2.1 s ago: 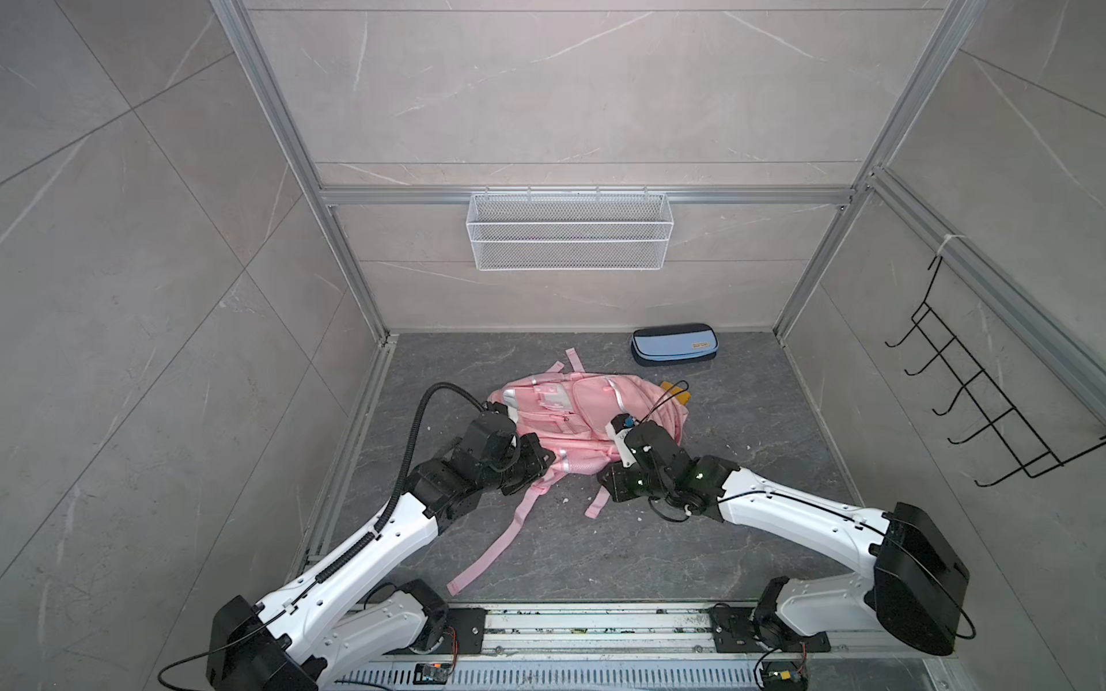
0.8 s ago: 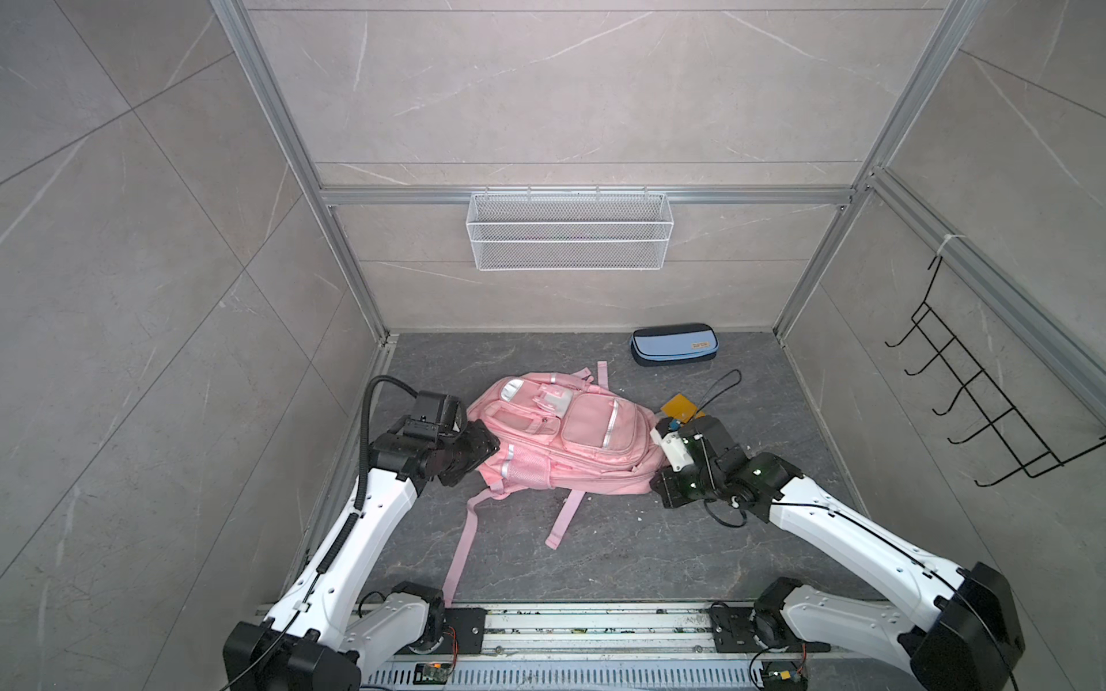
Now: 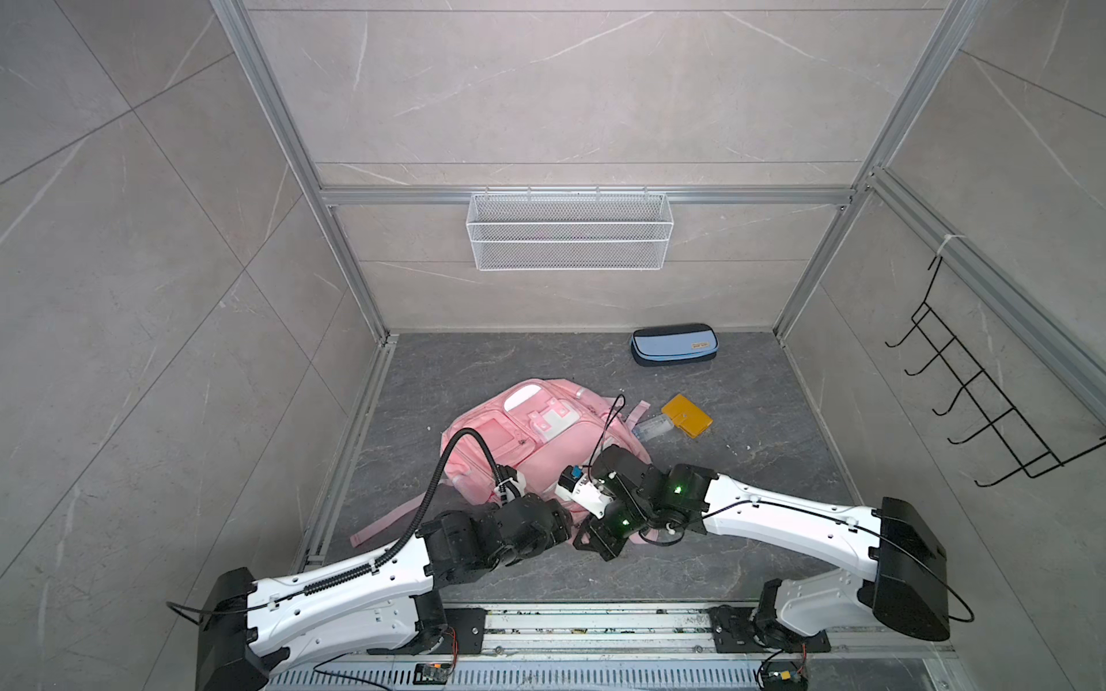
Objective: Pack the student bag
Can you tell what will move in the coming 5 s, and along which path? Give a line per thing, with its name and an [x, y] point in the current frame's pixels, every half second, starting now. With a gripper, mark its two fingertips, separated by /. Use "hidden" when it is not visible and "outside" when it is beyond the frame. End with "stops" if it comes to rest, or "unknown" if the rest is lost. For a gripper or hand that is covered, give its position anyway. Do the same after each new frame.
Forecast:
pink backpack: [544, 454] [544, 451] [522, 465] [507, 476] [499, 482] [506, 491] [515, 494] [515, 490] [512, 485] stops
robot's left gripper: [538, 532]/[570, 513] [554, 514]/[564, 505] [522, 510]/[522, 508] [470, 532]/[487, 512] [535, 516]/[576, 514] [566, 515]/[583, 521] [583, 516]/[584, 516] [580, 527]/[581, 527] [576, 527]/[577, 527] [587, 493]/[588, 493] [595, 455]/[616, 455]
robot's right gripper: [574, 547]/[576, 545] [569, 551]/[570, 549] [602, 512]/[604, 511] [618, 482]/[620, 481] [587, 506]/[588, 505] [588, 512]/[589, 511] [607, 485]/[608, 484] [609, 458]/[611, 457] [598, 439]/[619, 430] [667, 405]/[699, 410] [671, 412]/[705, 425]

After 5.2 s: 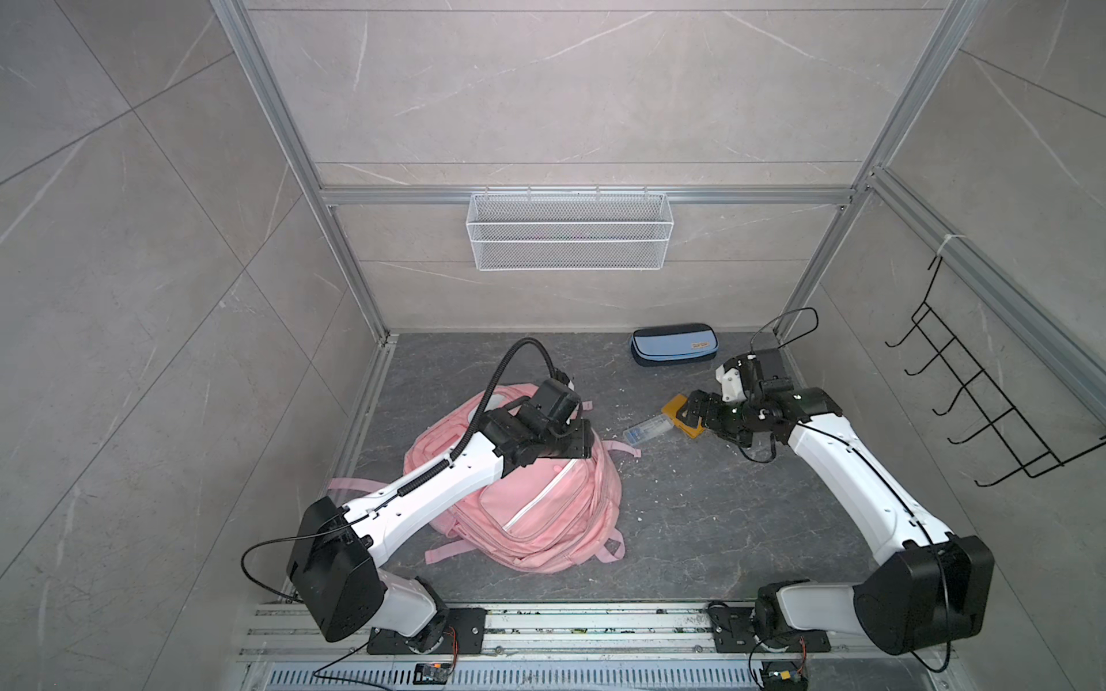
pink backpack: [517, 479] [517, 479] [517, 479] [517, 479] [517, 479] [517, 479] [517, 479] [524, 472] [532, 459] [531, 454] [535, 448]
robot's left gripper: [570, 440]/[596, 439] [555, 429]/[585, 427] [525, 462]/[551, 455] [513, 490]/[536, 478] [516, 484]/[539, 472] [517, 484]/[540, 473] [509, 486]/[536, 477] [556, 469]/[585, 478] [567, 479]/[586, 491] [566, 474]/[566, 474] [551, 447]/[552, 446]
robot's right gripper: [678, 416]/[713, 430] [639, 410]/[672, 423] [559, 388]/[576, 384] [549, 405]/[555, 403] [550, 424]/[564, 420] [551, 424]/[558, 422] [551, 420]/[552, 420] [563, 409]/[563, 409] [571, 398]/[572, 398] [587, 405]/[588, 405] [598, 415]/[599, 415]

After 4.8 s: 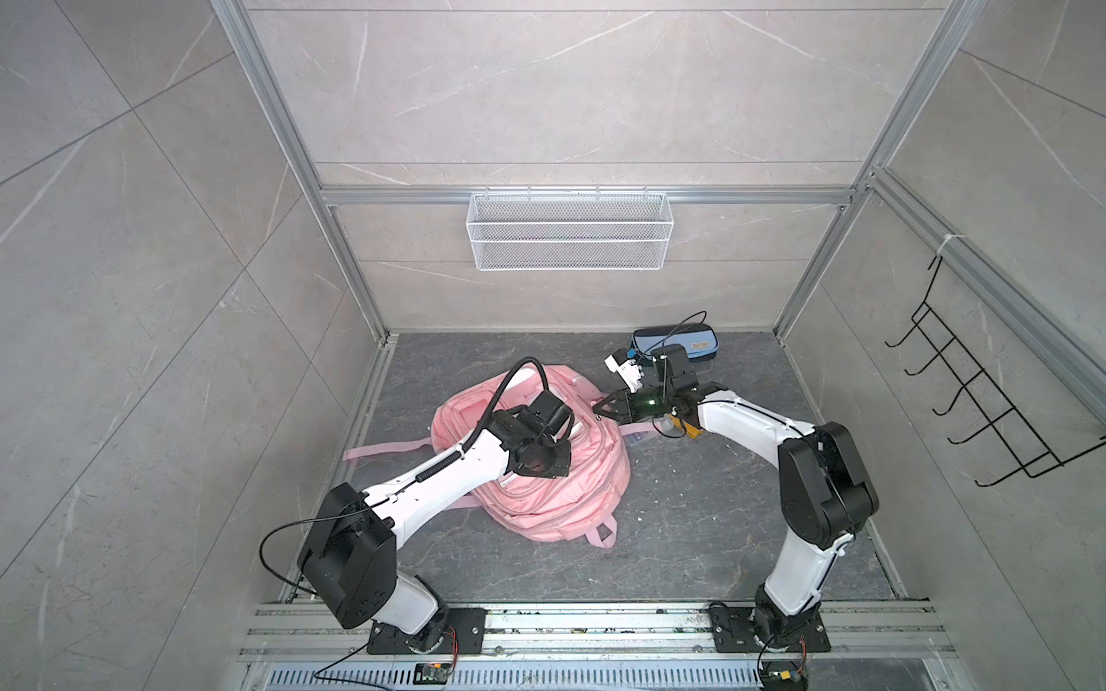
robot's left gripper: [557, 462]/[558, 462] [562, 428]/[562, 428] [562, 396]/[563, 395] [561, 379]/[561, 378] [559, 374]/[559, 373] [557, 376]/[557, 375] [552, 377]/[552, 377] [539, 361]/[539, 360] [543, 384]/[544, 384] [566, 416]/[568, 416] [552, 412]/[590, 417]
robot's right gripper: [593, 410]/[594, 410] [597, 413]/[598, 413] [571, 431]/[572, 430] [546, 459]/[547, 457] [524, 458]/[525, 457] [501, 463]/[502, 461] [497, 472]/[500, 467] [557, 437]/[579, 419] [659, 402]/[690, 415] [679, 424]/[710, 443] [696, 400]/[726, 420]

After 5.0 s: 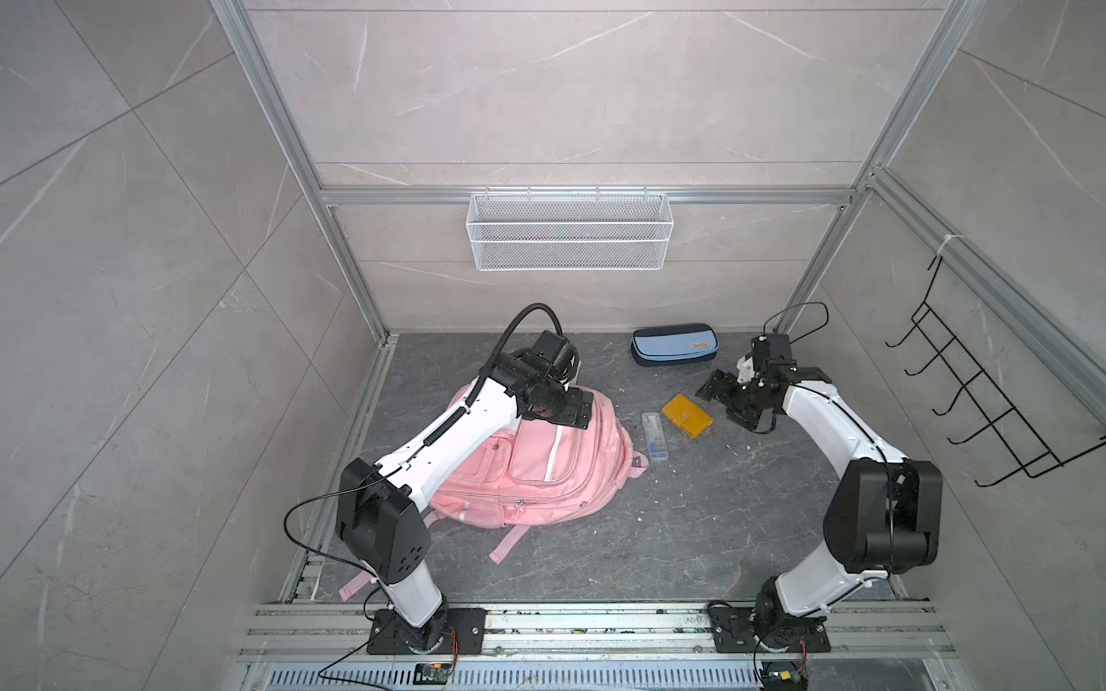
blue pencil case: [674, 344] [674, 344] [674, 344] [669, 350] [652, 368] [628, 402] [617, 416] [615, 407] [613, 397] [617, 397] [643, 408]
robot's left gripper: [555, 410]/[593, 414] [580, 390]/[617, 386] [576, 385]/[615, 378] [575, 383]/[615, 375] [565, 370]/[599, 353] [574, 379]/[605, 367] [600, 412]/[619, 405] [608, 406]/[609, 405] [612, 389]/[613, 389] [597, 397]/[609, 389] [555, 442]/[585, 443]
robot's right gripper: [697, 395]/[726, 415] [686, 347]/[702, 371] [689, 349]/[697, 365] [690, 353]/[691, 355] [673, 360]/[674, 361] [648, 395]/[649, 396] [643, 400]/[644, 400] [636, 395]/[649, 403] [621, 417]/[628, 425] [620, 418]/[621, 419] [655, 427]/[657, 428]

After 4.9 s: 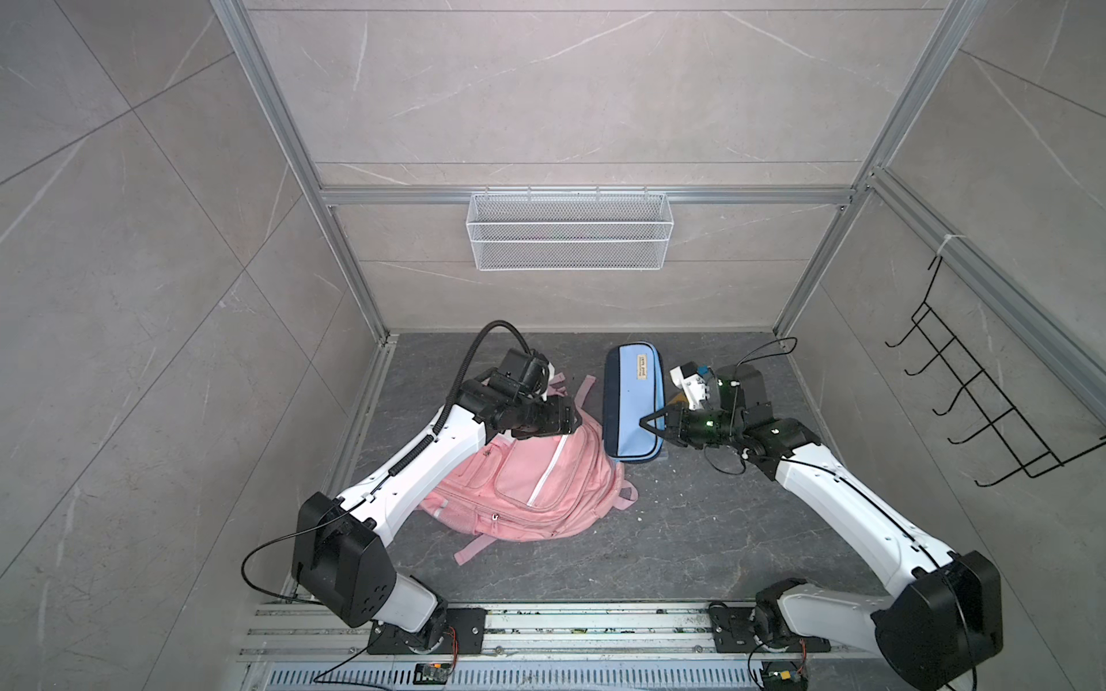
pink backpack: [520, 463] [520, 459] [521, 455] [527, 448] [542, 445] [541, 443] [541, 435] [547, 434] [549, 443] [558, 456] [575, 468]
blue pencil case: [633, 403] [664, 421] [659, 423] [627, 415] hidden hidden hidden hidden hidden hidden hidden
robot's left gripper: [553, 424]/[583, 420] [557, 458]/[584, 465] [568, 444]/[568, 444] [557, 396]/[558, 396] [576, 379]/[577, 378] [578, 375]/[578, 374] [584, 368]/[585, 368] [580, 360]/[580, 359] [560, 372]/[560, 372] [586, 391]/[586, 391] [587, 399]/[587, 399]
robot's right gripper: [640, 423]/[642, 423] [670, 442]/[673, 443] [669, 444]/[672, 445] [618, 431]/[620, 432] [558, 426]/[560, 428] [527, 450]/[529, 451] [498, 442]/[500, 446] [502, 445]/[514, 456] [540, 435]/[558, 447] [590, 437]/[623, 441] [613, 437]/[645, 449]

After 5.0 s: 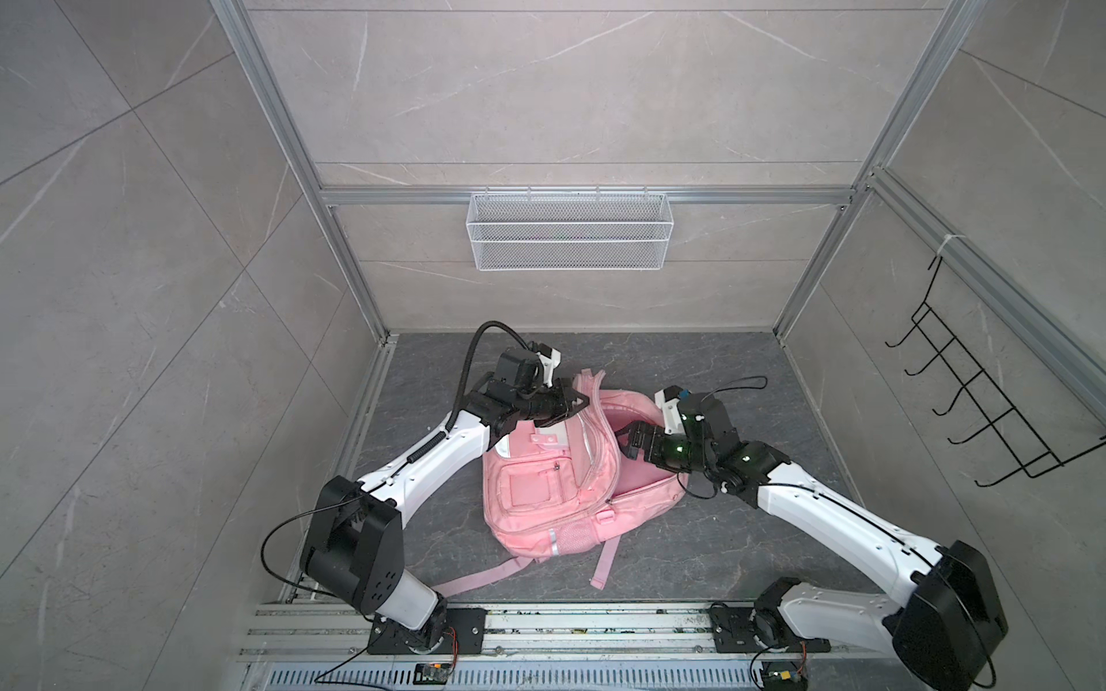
robot's left gripper: [587, 399]/[587, 399] [594, 405]/[594, 405] [578, 423]/[606, 417] [493, 499]/[532, 486] [495, 519]/[528, 503] [497, 516]/[525, 502] [507, 508]/[515, 504] [512, 490]/[513, 490] [506, 479]/[506, 479] stops
robot's right gripper: [613, 437]/[645, 449] [627, 426]/[656, 434] [626, 446]/[661, 447] [621, 527]/[663, 513] [601, 539]/[631, 530] [619, 535]/[626, 534] [619, 532]/[622, 531] [630, 515]/[632, 515] [637, 511]/[640, 511] [645, 509]/[649, 509] [655, 498]/[658, 498]

